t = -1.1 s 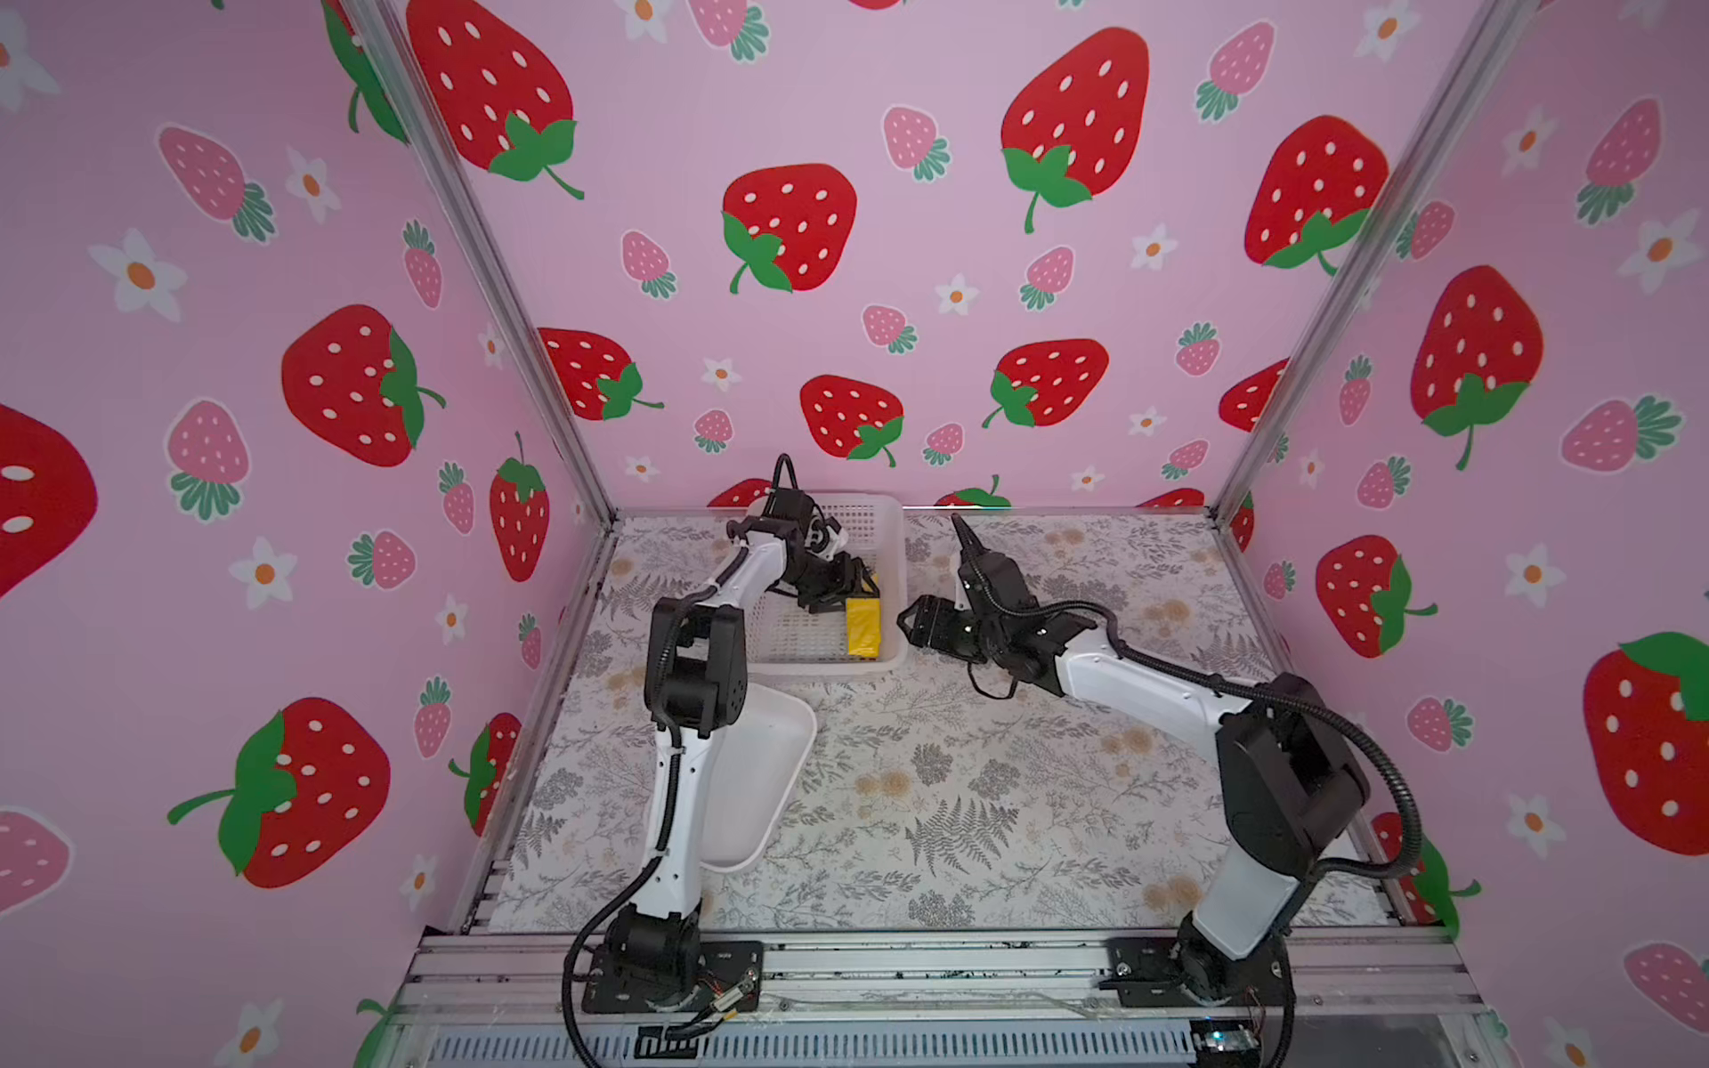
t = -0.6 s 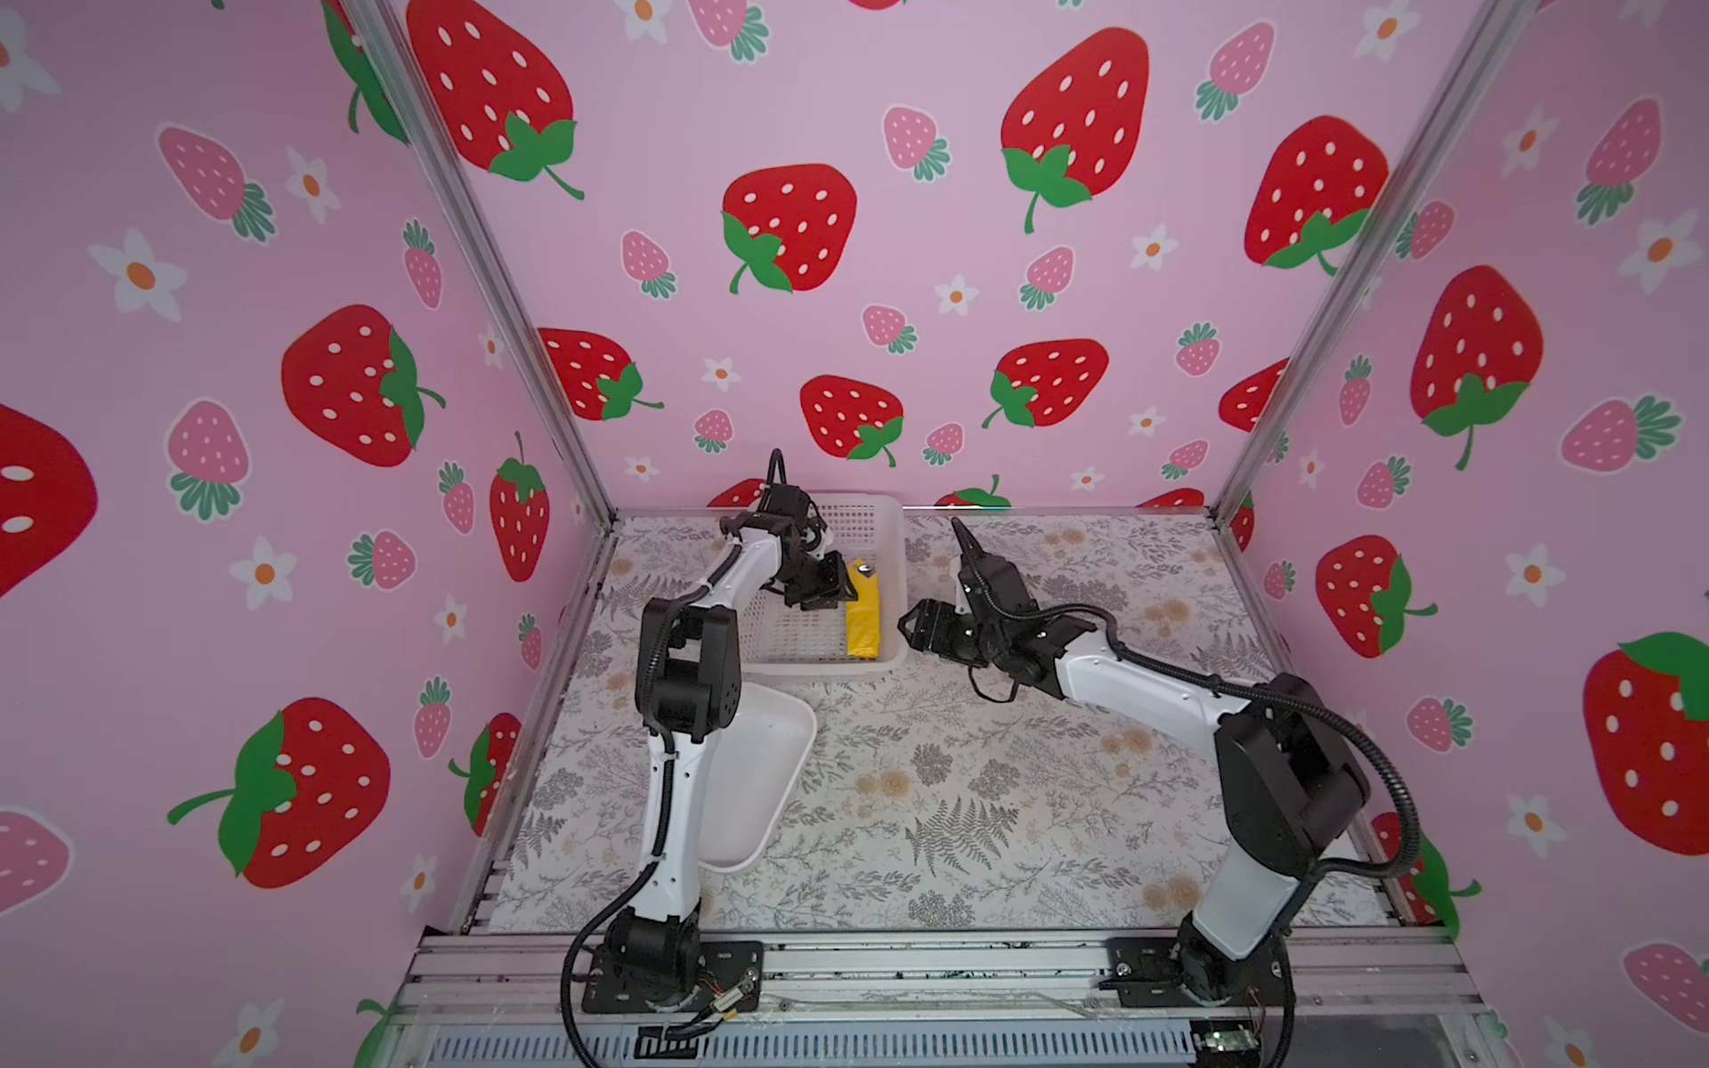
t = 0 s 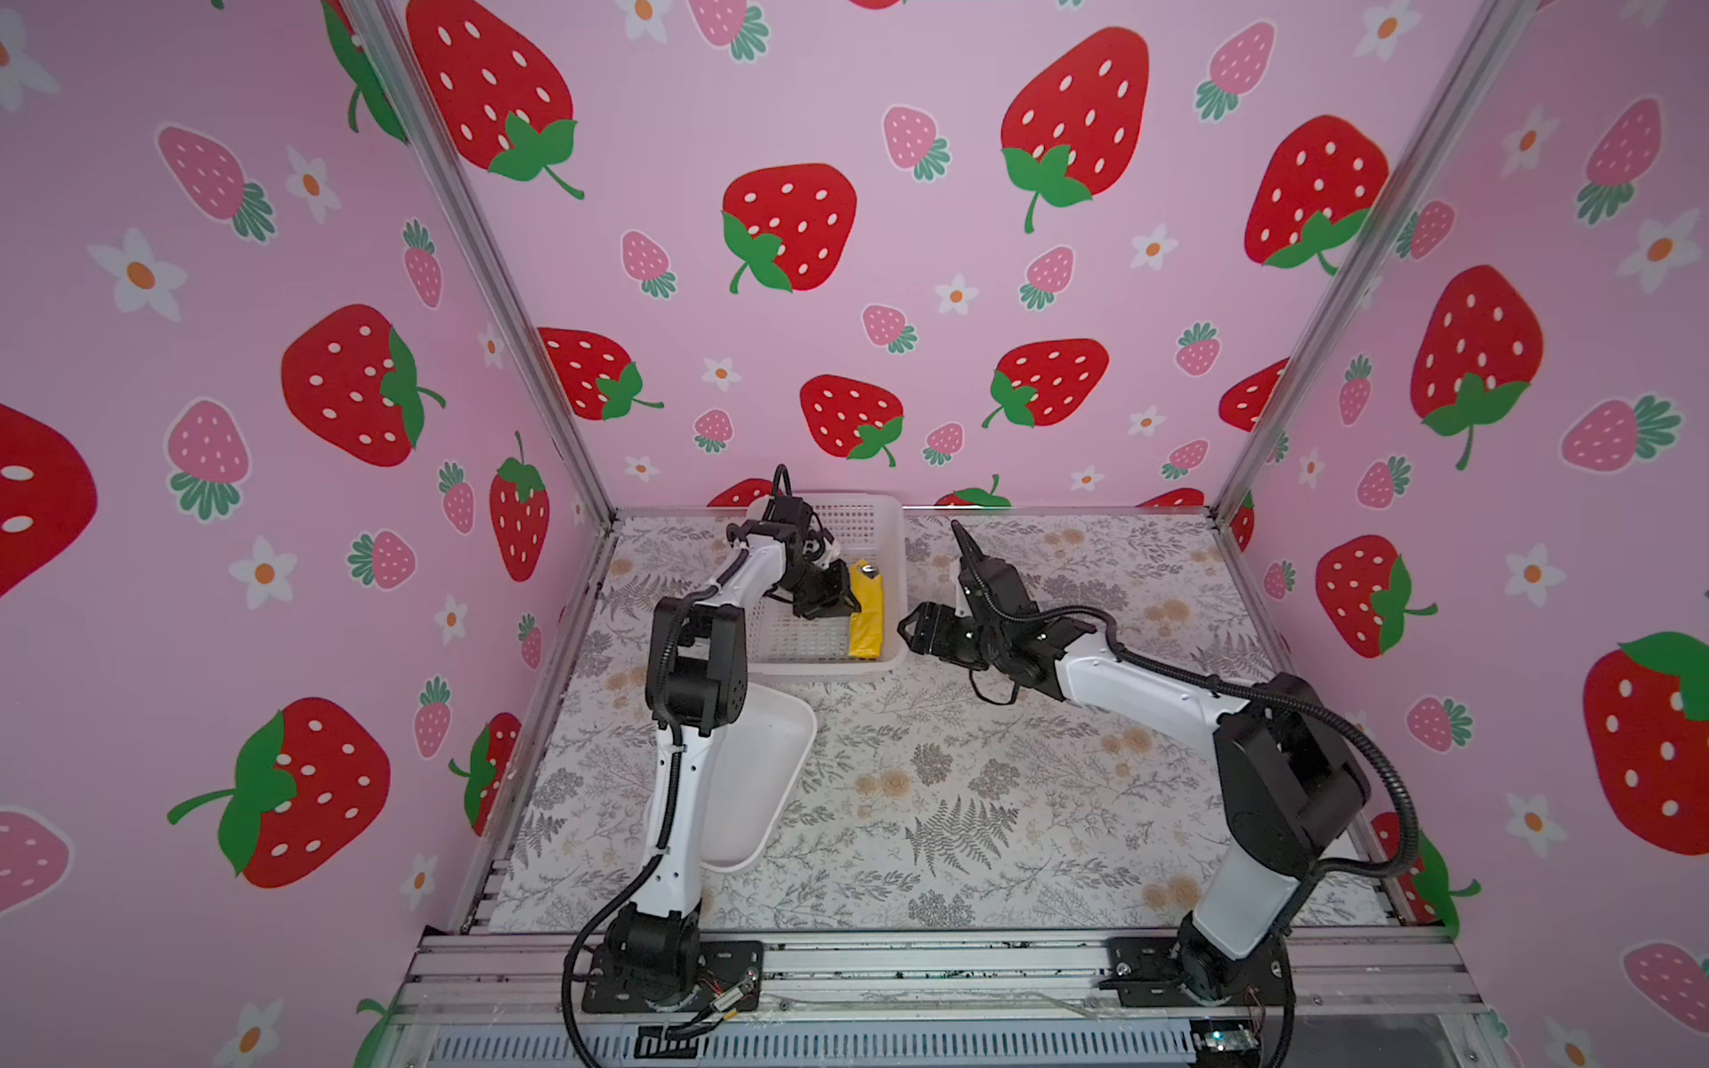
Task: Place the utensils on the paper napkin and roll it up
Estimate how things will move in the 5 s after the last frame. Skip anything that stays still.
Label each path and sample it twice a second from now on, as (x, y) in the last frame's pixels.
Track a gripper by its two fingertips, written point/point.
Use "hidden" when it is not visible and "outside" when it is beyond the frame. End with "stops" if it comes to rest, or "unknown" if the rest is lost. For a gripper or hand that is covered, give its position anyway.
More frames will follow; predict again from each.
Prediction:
robot's left gripper: (851, 606)/(855, 603) (848, 605)/(861, 599) (838, 601)/(854, 593) (811, 598)/(833, 592) (706, 648)/(765, 635) (650, 682)/(719, 661) (655, 687)/(722, 670) (668, 668)/(733, 657) stops
robot's right gripper: (902, 622)/(934, 636) (901, 622)/(933, 636) (908, 631)/(941, 645) (983, 622)/(1026, 636) (1122, 646)/(1181, 663) (1141, 670)/(1199, 684) (1137, 674)/(1195, 682) (1141, 639)/(1208, 653) stops

